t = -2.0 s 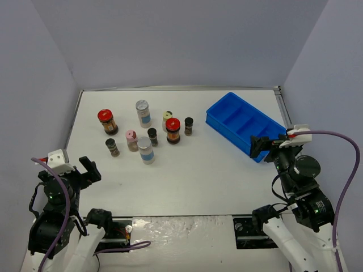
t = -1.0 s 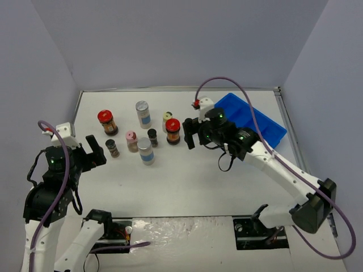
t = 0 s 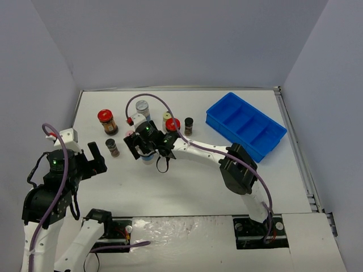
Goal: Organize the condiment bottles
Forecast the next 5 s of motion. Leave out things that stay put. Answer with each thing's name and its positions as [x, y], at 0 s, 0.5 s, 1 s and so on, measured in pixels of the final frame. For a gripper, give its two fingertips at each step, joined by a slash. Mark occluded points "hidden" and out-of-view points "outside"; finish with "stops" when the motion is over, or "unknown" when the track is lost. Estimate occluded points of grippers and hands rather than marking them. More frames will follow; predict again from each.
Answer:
silver-lidded shaker with blue label: [146, 150] [149, 152] [190, 117] [226, 93] [231, 99] stops
silver-lidded shaker with blue label: [143, 114] [143, 114] [143, 114] [143, 114] [143, 114] [143, 114] [143, 114] [143, 114] [143, 114] [143, 114] [151, 114]
robot's left gripper: [80, 164]/[104, 158] [80, 165]/[104, 159] [84, 160]/[107, 154] [94, 149]/[117, 147] [96, 148]/[119, 146] [101, 146]/[123, 144] [105, 142]/[127, 140] [116, 129]/[136, 126] [130, 104]/[149, 101] [135, 110]/[151, 108] [139, 111]/[149, 109]
robot's right gripper: [132, 152]/[147, 141] [141, 152]/[149, 145] [181, 115]/[193, 111] [222, 86]/[233, 86] [228, 86]/[239, 87] [229, 92]/[238, 92] [228, 92]/[237, 92] [229, 84]/[247, 85] [243, 69]/[264, 73] [236, 95]/[256, 99] [240, 99]/[261, 103]

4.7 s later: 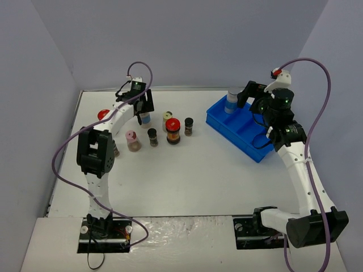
silver-lidded shaker with blue label: [143, 114] [156, 114] [169, 115] [189, 148] [193, 154] [193, 154] [193, 154] [194, 154] [209, 129] [228, 97] [226, 105]
robot's left gripper: [137, 110]/[151, 108] [138, 108]/[147, 108] [156, 104]/[168, 106] [190, 142]/[200, 146] [189, 146]/[205, 153] [175, 140]/[195, 146] [135, 161]/[156, 163] [128, 167]/[148, 168] [133, 167]/[153, 170] [135, 164]/[155, 167] [136, 161]/[157, 164]
robot's right gripper: [239, 94]/[259, 98] [240, 100]/[261, 103] [239, 113]/[260, 114] [235, 125]/[256, 124] [232, 128]/[253, 126] [216, 132]/[235, 127] [187, 150]/[204, 141] [184, 153]/[196, 147] [195, 139]/[205, 135] [227, 87]/[238, 87] [221, 96]/[231, 96]

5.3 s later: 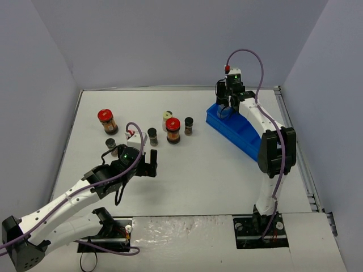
red-lidded sauce jar: [173, 131] [173, 131] [173, 131] [173, 131] [173, 131] [173, 131] [183, 128] [224, 113] [254, 110] [248, 107] [246, 109]
robot's left gripper: [136, 160]/[156, 164] [136, 160]/[156, 164] [136, 151]/[157, 153] [114, 142]/[135, 139] [100, 154]/[122, 150] [105, 158]/[126, 155] stops
robot's right gripper: [220, 100]/[229, 100] [216, 103]/[229, 103] [215, 96]/[234, 95] [185, 115]/[203, 107] [165, 130]/[180, 119] [163, 134]/[174, 125] [174, 137]/[184, 130] [241, 101]/[255, 102] [245, 106]/[257, 108] [242, 102]/[254, 103] [241, 105]/[252, 106]

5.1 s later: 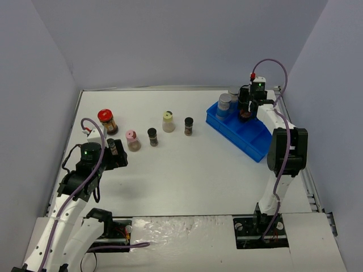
red-lidded sauce jar: [108, 122] [108, 122] [108, 122] [108, 122] [107, 122] [105, 119] [148, 111] [179, 145] [185, 154] stops
robot's left gripper: [105, 157]/[126, 154] [106, 158]/[126, 154] [102, 135]/[122, 128] [98, 121]/[115, 113] [99, 124]/[113, 117] [100, 121]/[111, 116] [131, 97]/[145, 98] [176, 139]/[188, 144] [182, 148]/[193, 153] [170, 140]/[189, 147] [137, 166]/[157, 170]
robot's right gripper: [241, 105]/[252, 107] [238, 102]/[255, 104] [249, 80]/[269, 85] [238, 108]/[257, 113] [238, 113]/[257, 116] [237, 115]/[256, 118] [236, 117]/[256, 119] [235, 120]/[255, 121] [234, 126]/[253, 125] [220, 130]/[239, 128] [183, 148]/[199, 138]

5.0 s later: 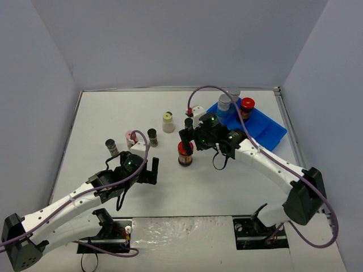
red-lidded sauce jar: [185, 154] [185, 153] [193, 151] [228, 115] [238, 112] [235, 117] [235, 118] hidden [235, 118] stops
robot's left gripper: [137, 166]/[157, 170] [132, 168]/[152, 171] [140, 167]/[159, 172] [144, 164]/[163, 170] [147, 164]/[165, 170] [147, 164]/[165, 170] [145, 159]/[163, 164] [118, 151]/[138, 150] [104, 156]/[125, 154] stops
robot's right gripper: [183, 148]/[199, 138] [175, 157]/[190, 147] [189, 150]/[199, 144] [234, 99]/[247, 99] [229, 111]/[241, 111] [227, 117]/[238, 117] [223, 105]/[241, 105] [189, 104]/[208, 98] [180, 123]/[195, 116] [179, 125]/[192, 120] [185, 123]/[191, 120]

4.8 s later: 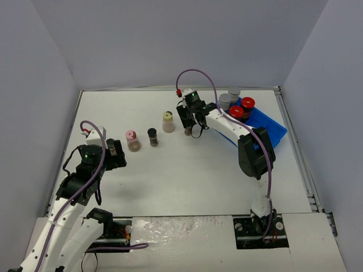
small black-capped spice bottle: [189, 126] [194, 124] [237, 121] [261, 120] [259, 123] stops
small black-capped spice bottle: [153, 137] [153, 137] [153, 137] [153, 137] [153, 137] [153, 137] [153, 137] [153, 137] [153, 137] [161, 135] [201, 126]
robot's right gripper: [183, 123]/[190, 120] [191, 119]/[197, 117] [256, 97]/[263, 99] [260, 114]/[266, 116] [258, 116]/[264, 119] [257, 117]/[264, 119] [249, 101]/[266, 106] [173, 115]/[190, 107] [146, 135]/[159, 124] [150, 134]/[156, 130] [203, 112]/[210, 111]

